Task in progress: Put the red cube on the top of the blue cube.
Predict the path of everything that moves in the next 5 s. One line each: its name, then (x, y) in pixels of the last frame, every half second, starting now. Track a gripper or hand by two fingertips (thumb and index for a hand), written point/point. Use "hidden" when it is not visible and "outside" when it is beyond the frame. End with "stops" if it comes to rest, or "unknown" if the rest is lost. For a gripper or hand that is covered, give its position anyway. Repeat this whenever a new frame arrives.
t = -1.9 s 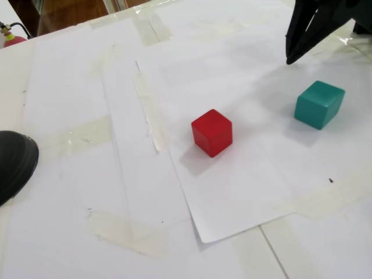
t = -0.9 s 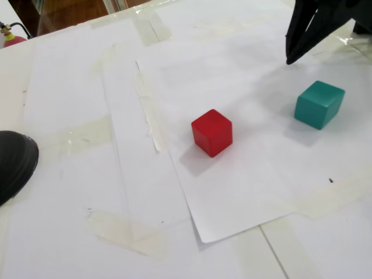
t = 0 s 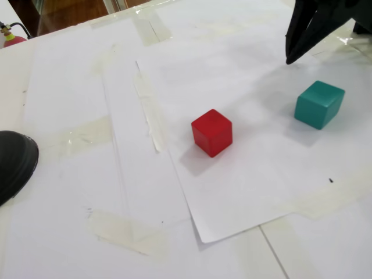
red cube: (212, 133) (212, 133) (212, 133) (212, 133) (212, 133) (212, 133) (212, 133) (212, 133) (214, 135) (217, 137) (238, 80)
black robot gripper: (287, 59)/(288, 63) (285, 55)/(286, 60) outside outside outside (194, 102)/(236, 127) (191, 111)/(236, 140) (192, 119)/(237, 150) (197, 127)/(233, 156) (201, 131)/(230, 155) (219, 77)/(255, 99)

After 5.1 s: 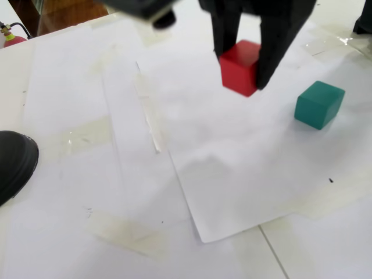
red cube: (242, 68) (311, 6) (345, 37) (341, 69) (328, 78) (325, 81) stops
black robot gripper: (223, 66)/(260, 88) (291, 16)/(330, 27) (321, 47)/(363, 58) (317, 74)/(354, 90) (305, 83)/(341, 98) (302, 85)/(338, 101) (296, 86)/(335, 103) (263, 60)/(340, 108) (274, 53)/(360, 106) (281, 44)/(371, 96) outside

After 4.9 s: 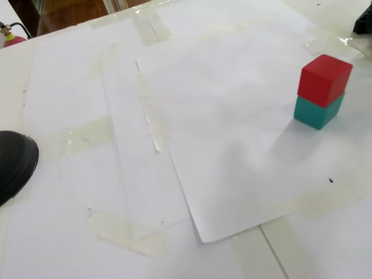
red cube: (325, 80) (325, 80) (325, 80) (325, 80) (325, 80) (325, 80) (325, 82) (249, 99) (224, 107) (249, 103) (282, 96)
teal cube: (320, 105) (320, 105) (320, 105) (320, 105) (320, 105) (320, 105) (320, 105) (320, 105) (269, 155) (255, 168) (254, 169)
black robot gripper: outside outside outside outside outside (285, 4)/(286, 10) (289, 11)/(290, 17) (293, 12)/(294, 17) (294, 12)/(295, 17) outside outside
human hand: outside outside outside outside outside outside (344, 80)/(299, 63) (291, 69)/(258, 64) (270, 100)/(230, 94) outside outside

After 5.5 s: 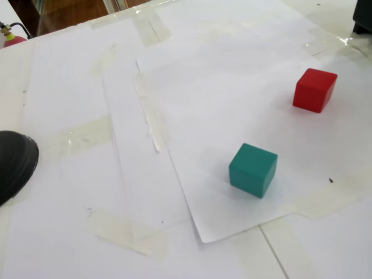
black robot gripper: outside outside outside (345, 19)/(348, 26) (332, 37)/(336, 43) (300, 54)/(345, 64) (291, 73)/(342, 90) (287, 82)/(341, 101) (285, 88)/(337, 106) (290, 91)/(330, 106) (295, 93)/(328, 105)

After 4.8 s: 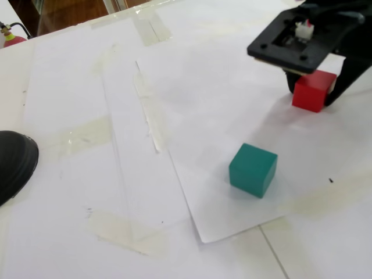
red cube: (314, 90) (319, 90) (322, 66) (292, 76) (265, 104) (254, 130) (252, 140) (251, 146) stops
black robot gripper: (292, 93)/(326, 105) (300, 94)/(332, 103) (299, 72)/(338, 81) (267, 81)/(312, 95) (239, 103)/(284, 125) (231, 126)/(271, 149) (229, 137)/(269, 160) (229, 144)/(268, 168) (216, 132)/(285, 170) (216, 133)/(293, 174) (214, 134)/(292, 176)

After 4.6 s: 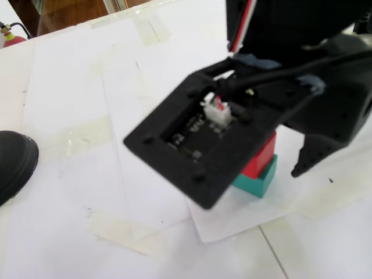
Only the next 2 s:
black robot gripper: (216, 134)/(294, 176) (214, 134)/(291, 176) (212, 86)/(292, 123) (221, 38)/(292, 66) (265, 0)/(288, 6)

